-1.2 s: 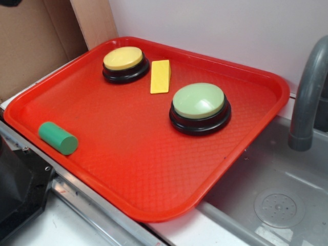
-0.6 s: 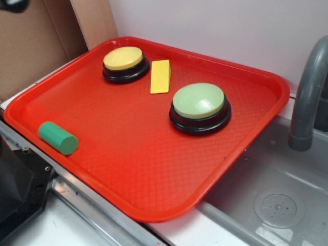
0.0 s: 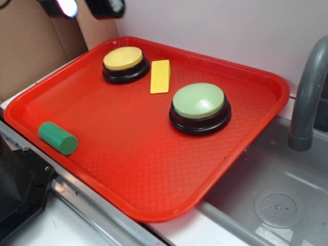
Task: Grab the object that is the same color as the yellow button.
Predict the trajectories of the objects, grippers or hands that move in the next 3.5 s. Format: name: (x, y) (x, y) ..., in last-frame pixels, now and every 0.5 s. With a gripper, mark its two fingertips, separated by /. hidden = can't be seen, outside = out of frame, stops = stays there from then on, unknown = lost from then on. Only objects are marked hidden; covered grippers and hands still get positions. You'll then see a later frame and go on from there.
yellow wedge block: (160, 76) (160, 76) (160, 76) (160, 76) (159, 77) (159, 78) (149, 71) (106, 59)
robot's right gripper: (81, 23)/(118, 21) (117, 44)/(155, 35) (125, 65)/(163, 57) (141, 79)/(176, 73) (146, 86)/(180, 80) (151, 86)/(176, 82) (147, 80)/(173, 79) (104, 65)/(129, 65)

